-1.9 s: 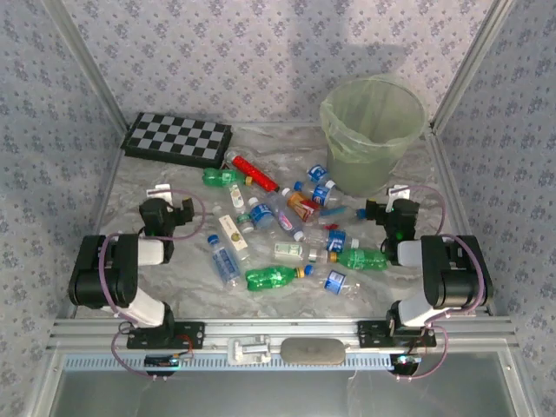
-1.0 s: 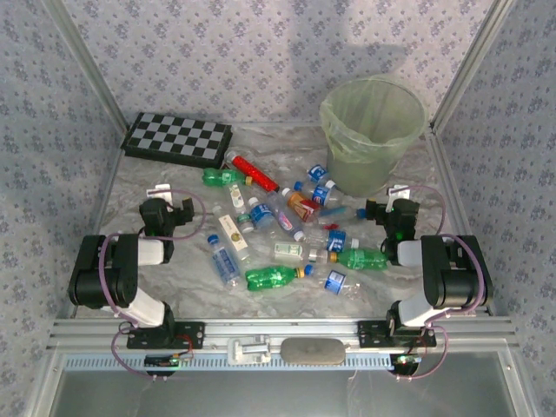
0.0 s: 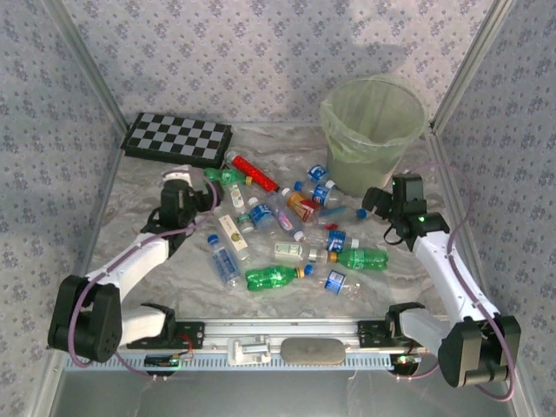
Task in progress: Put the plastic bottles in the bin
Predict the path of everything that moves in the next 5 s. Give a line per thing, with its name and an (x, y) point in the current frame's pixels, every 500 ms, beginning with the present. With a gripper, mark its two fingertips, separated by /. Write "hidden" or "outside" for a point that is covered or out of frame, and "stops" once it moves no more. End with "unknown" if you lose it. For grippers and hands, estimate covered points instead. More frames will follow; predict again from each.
green bottle with yellow cap: (361, 259) (361, 259) (361, 259) (366, 260) (378, 240) (400, 168) (400, 95) (373, 88) hidden hidden hidden
robot's left gripper: (187, 191)/(215, 184) (207, 192)/(235, 186) (194, 200)/(223, 192) (189, 201)/(219, 192) (182, 200)/(212, 190) (173, 209)/(201, 196) (164, 214)/(191, 198) (159, 221)/(186, 204) (160, 222)/(186, 205) (163, 222)/(190, 207) (173, 221)/(200, 208)
robot's right gripper: (372, 197)/(401, 210) (363, 241)/(385, 266) (357, 251)/(369, 279) (366, 245)/(373, 270) (376, 244)/(381, 261) (404, 159)/(416, 171) (402, 73)/(417, 81) (358, 92)/(374, 94) (348, 123)/(366, 121) (342, 125)/(370, 123) (337, 101)/(375, 95)

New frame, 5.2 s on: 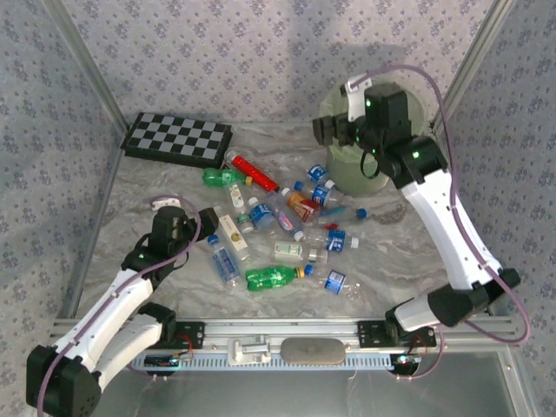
clear bottle with blue cap: (224, 262) (224, 262) (224, 262) (224, 262) (216, 260) (203, 237) (214, 202) (243, 184) (252, 184) (262, 184) (277, 180)
robot's left gripper: (182, 224)/(210, 213) (205, 248)/(234, 242) (210, 270)/(240, 266) (205, 276)/(235, 271) (208, 273)/(222, 270) (193, 251)/(206, 246) (216, 207)/(229, 206) (249, 194)/(261, 197) (259, 192)/(271, 197) (262, 194)/(273, 198) (240, 185)/(265, 191)
robot's right gripper: (321, 120)/(358, 110) (285, 189)/(315, 180) (278, 190)/(308, 183) (277, 192)/(306, 185) (275, 190)/(305, 183) (272, 189)/(301, 181) (258, 182)/(284, 174) (255, 174)/(275, 169) (255, 178)/(271, 174) (254, 180)/(267, 178) (267, 174)/(281, 172)

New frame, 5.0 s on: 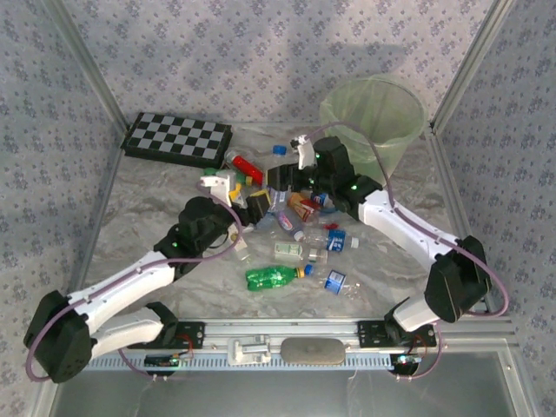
clear bottle with blue cap: (277, 180) (305, 135) (357, 83) (367, 98) (363, 118) hidden hidden hidden hidden hidden hidden
robot's left gripper: (241, 186)/(266, 191) (192, 201)/(218, 191) (202, 208)/(228, 200) (214, 202)/(240, 197) (214, 204)/(240, 199) (213, 206)/(240, 200) (213, 209)/(240, 203) (217, 219)/(245, 214) (221, 240)/(250, 234) (217, 249)/(246, 243) (216, 248)/(240, 243)
robot's right gripper: (267, 175)/(280, 172) (295, 133)/(312, 128) (348, 76)/(368, 74) (364, 91)/(383, 91) (355, 121)/(373, 122) (350, 123)/(375, 124) (348, 101)/(382, 101) (315, 147)/(347, 141) (301, 172)/(330, 167) (297, 174)/(326, 168) (295, 175)/(323, 170)

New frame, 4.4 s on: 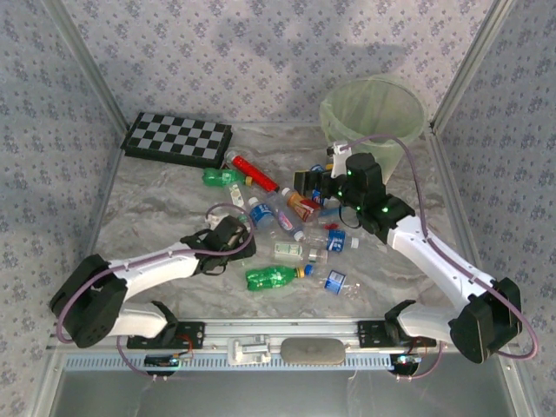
clear bottle with cream label: (232, 235) (230, 235) (228, 234) (208, 215) (227, 192) (259, 184) (269, 185) (272, 185) (291, 173) (323, 128) (368, 96)
robot's left gripper: (218, 249)/(248, 243) (216, 248)/(241, 242) (222, 246)/(237, 242) (204, 229)/(219, 224) (218, 204)/(232, 204) (255, 196)/(268, 201) (263, 200)/(276, 205) (257, 195)/(279, 205) (212, 195)/(240, 192) (202, 213)/(227, 202) (216, 212)/(241, 202)
robot's right gripper: (297, 174)/(326, 168) (295, 175)/(324, 170) (294, 173)/(323, 168) (294, 173)/(322, 168) (278, 170)/(303, 164) (259, 175)/(281, 171) (261, 177)/(278, 175) (263, 177)/(276, 175) (285, 160)/(299, 156) (316, 112)/(332, 105) (372, 71)/(395, 68)

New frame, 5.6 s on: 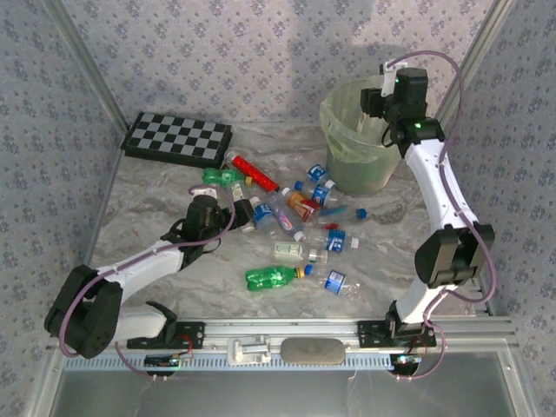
clear bottle with cream label: (371, 112) (363, 129) (360, 150) stops
crumpled green bottle with yellow cap: (273, 277) (273, 277) (273, 277) (273, 277) (273, 277) (273, 278) (274, 279) (272, 277) (272, 273) (275, 262) (269, 222)
robot's left gripper: (224, 213)/(248, 205) (224, 213)/(249, 205) (226, 213)/(250, 206) (236, 215)/(262, 214) (251, 235)/(277, 246) (257, 259)/(279, 276) (261, 268)/(282, 288) (255, 272)/(276, 290) (254, 277)/(270, 290) (257, 270)/(270, 281) (255, 232)/(271, 238)
robot's right gripper: (369, 92)/(388, 91) (356, 118)/(377, 116) (353, 100)/(387, 97) (340, 132)/(374, 128) (321, 174)/(351, 175) (318, 172)/(347, 174) (318, 172)/(347, 174) (318, 172)/(347, 174) (319, 171)/(348, 173) (319, 171)/(348, 173) (303, 170)/(328, 173)

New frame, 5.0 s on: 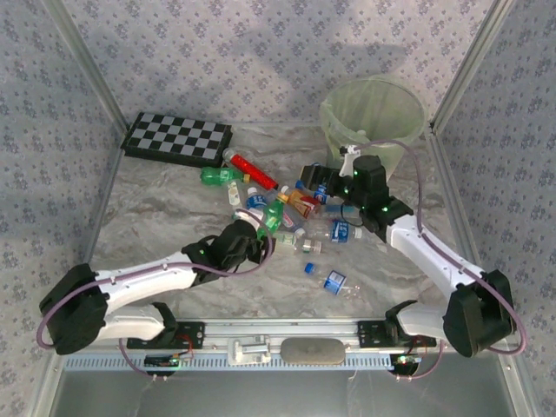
crumpled green bottle with yellow cap: (269, 222) (274, 190) (280, 184) (286, 186) (300, 175) (336, 133) (353, 122) (369, 111) (366, 119) hidden hidden
robot's left gripper: (254, 233)/(271, 239) (263, 197)/(279, 201) (273, 200)/(288, 204) (275, 201)/(292, 207) (247, 193)/(276, 198) (223, 204)/(252, 200) (231, 209)/(258, 206) stops
robot's right gripper: (304, 170)/(328, 173) (283, 175)/(303, 177) (272, 179)/(288, 180) (273, 179)/(283, 180) (286, 171)/(298, 170) (331, 115)/(349, 112) (368, 84)/(386, 85) (362, 100)/(378, 102) (354, 121)/(372, 122) (355, 104)/(383, 105) (336, 125)/(370, 119)

